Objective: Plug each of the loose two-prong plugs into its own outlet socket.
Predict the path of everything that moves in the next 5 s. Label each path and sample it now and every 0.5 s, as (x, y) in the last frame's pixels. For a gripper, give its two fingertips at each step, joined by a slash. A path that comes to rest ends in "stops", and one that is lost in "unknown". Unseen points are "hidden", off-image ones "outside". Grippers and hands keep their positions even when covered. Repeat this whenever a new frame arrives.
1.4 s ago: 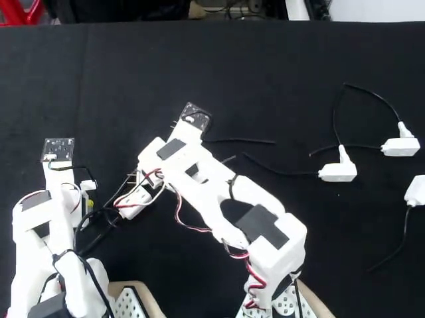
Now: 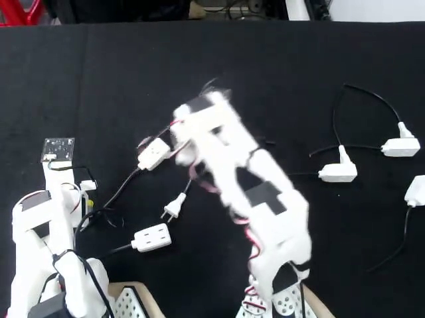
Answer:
white two-prong plug with black cord: (175, 206) (175, 206) (175, 206) (175, 206) (173, 208) (169, 211) (173, 209) hidden (185, 162) (179, 165) (178, 165)
left gripper: (86, 207)/(77, 207) (86, 207)/(77, 207) (86, 207)/(77, 207) (86, 207)/(77, 207) (86, 207)/(77, 207) (86, 207)/(77, 207) (86, 207)/(77, 207) (90, 206)/(80, 206) (106, 205)/(97, 204) (123, 199)/(114, 197) (133, 173)/(127, 174)
right gripper: (184, 159)/(199, 148) (177, 179)/(193, 169) (170, 199)/(187, 189) (166, 209)/(185, 200) (164, 211)/(182, 204) (161, 214)/(177, 210) (166, 210)/(179, 207) (175, 191)/(187, 187) (175, 165)/(187, 168) (168, 163)/(182, 166) (167, 163)/(182, 165)

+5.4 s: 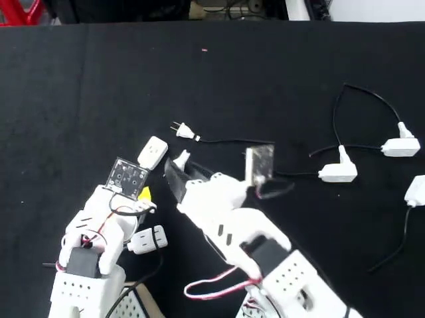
white two-prong plug with black cord: (180, 162) hidden hidden (171, 227) (171, 227) (171, 227) (171, 227) hidden hidden hidden hidden
white outlet socket with black cord: (148, 240) (148, 240) (148, 240) (148, 240) (148, 240) (148, 240) (148, 240) (148, 240) (146, 240) (141, 241) (136, 241)
left gripper: (147, 186)/(139, 185) (145, 186)/(138, 185) (143, 186)/(136, 185) (140, 187)/(132, 187) (124, 184)/(117, 185) (80, 175)/(75, 178) (41, 177)/(36, 183) (29, 174)/(24, 185) (26, 171)/(20, 186) (26, 171)/(17, 188) (27, 170)/(15, 189)
right gripper: (168, 158)/(183, 160) (158, 180)/(168, 179) (152, 197)/(158, 193) (164, 190)/(168, 187) (169, 183)/(173, 181) (165, 190)/(169, 187) (162, 189)/(174, 182) (159, 206)/(172, 196) (156, 221)/(170, 210) (156, 226)/(168, 213) (155, 232)/(167, 217)

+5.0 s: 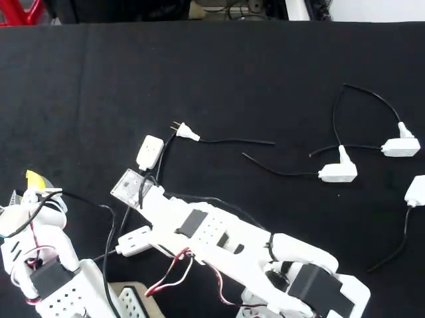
white two-prong plug with black cord: hidden (159, 214) (159, 214) hidden hidden hidden hidden hidden (205, 203) stops
white two-prong plug with black cord: (185, 131) (185, 131) (185, 131) (185, 131) (185, 131) (185, 131) (189, 129) (192, 127) (196, 125) hidden hidden
right gripper: (155, 232)/(167, 217) (165, 227)/(178, 213) (157, 225)/(173, 212) (153, 223)/(170, 212) (153, 225)/(169, 215) (151, 220)/(167, 215) (166, 214)/(181, 208) (181, 208)/(195, 202) (196, 202)/(210, 195) (196, 193)/(214, 185) (196, 200)/(215, 192)

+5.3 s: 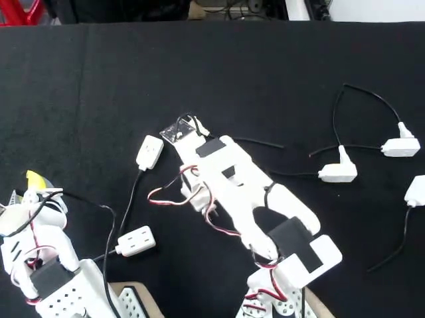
white two-prong plug with black cord: (206, 204) (204, 204) (203, 204) (202, 204) (203, 204) (200, 203) (200, 196) (181, 166) (167, 164) (173, 164) (166, 174)
left gripper: (27, 170)/(15, 189) (28, 170)/(15, 189) (28, 170)/(15, 189) (31, 169)/(18, 188) (34, 168)/(21, 187) (34, 168)/(21, 187) (34, 168)/(21, 187) (77, 162)/(58, 173) (158, 172)/(137, 170) (163, 184)/(143, 180) (163, 189)/(147, 184)
right gripper: (195, 204)/(214, 196) (194, 204)/(212, 197) (194, 205)/(211, 198) (194, 205)/(210, 198) (195, 205)/(209, 199) (193, 202)/(206, 198) (193, 196)/(206, 191) (174, 172)/(187, 168) (160, 165)/(175, 162) (165, 164)/(179, 163) (159, 176)/(173, 172)

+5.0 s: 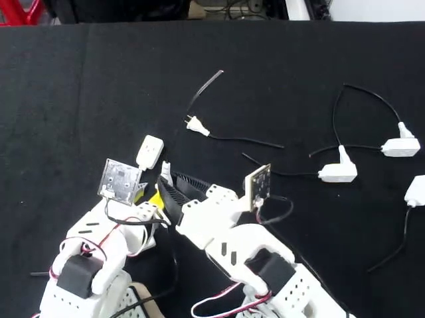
white two-prong plug with black cord: (166, 174) (169, 185) (179, 186) hidden hidden hidden hidden hidden hidden hidden hidden
white outlet socket with black cord: (136, 241) (136, 241) (136, 241) (136, 241) (136, 241) (136, 241) (140, 241) (147, 235) (153, 220) (159, 205) (166, 197)
left gripper: (163, 189)/(147, 184) (154, 182)/(138, 180) (151, 188)/(136, 185) (144, 209)/(133, 203) (137, 230)/(130, 220) (135, 246)/(129, 231) (141, 252)/(135, 232) (150, 245)/(142, 226) (158, 228)/(147, 212) (165, 212)/(153, 198) (185, 206)/(159, 187)
right gripper: (159, 176)/(173, 172) (159, 187)/(172, 182) (171, 189)/(183, 183) (198, 176)/(210, 171) (226, 163)/(237, 159) (249, 153)/(260, 149) stops

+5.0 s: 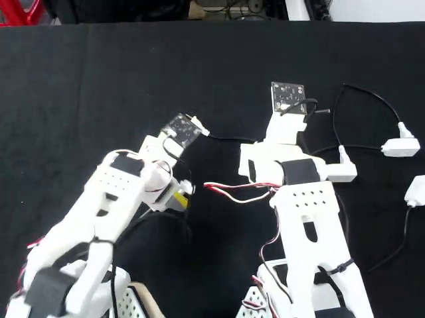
white two-prong plug with black cord: hidden hidden (174, 178) hidden hidden hidden hidden hidden (222, 139) stops
white outlet socket with black cord: (166, 197) (167, 195) (166, 195) (176, 186) (189, 173) (210, 148) hidden hidden (213, 153) stops
left gripper: (185, 206)/(159, 187) (141, 191)/(122, 186) (111, 198)/(94, 197) (113, 202)/(95, 199) (114, 205)/(97, 200) (114, 205)/(97, 200) (114, 205)/(97, 200) (114, 205)/(97, 200) (142, 180)/(123, 183) (173, 168)/(149, 162) (171, 158)/(143, 146)
right gripper: (250, 152)/(262, 148) (207, 172)/(218, 166) (170, 184)/(181, 176) (180, 175)/(191, 167) (193, 163)/(204, 156) (211, 142)/(225, 135) (199, 145)/(216, 136) (188, 148)/(207, 137) (251, 149)/(272, 142) (278, 159)/(297, 156) (277, 162)/(296, 158)

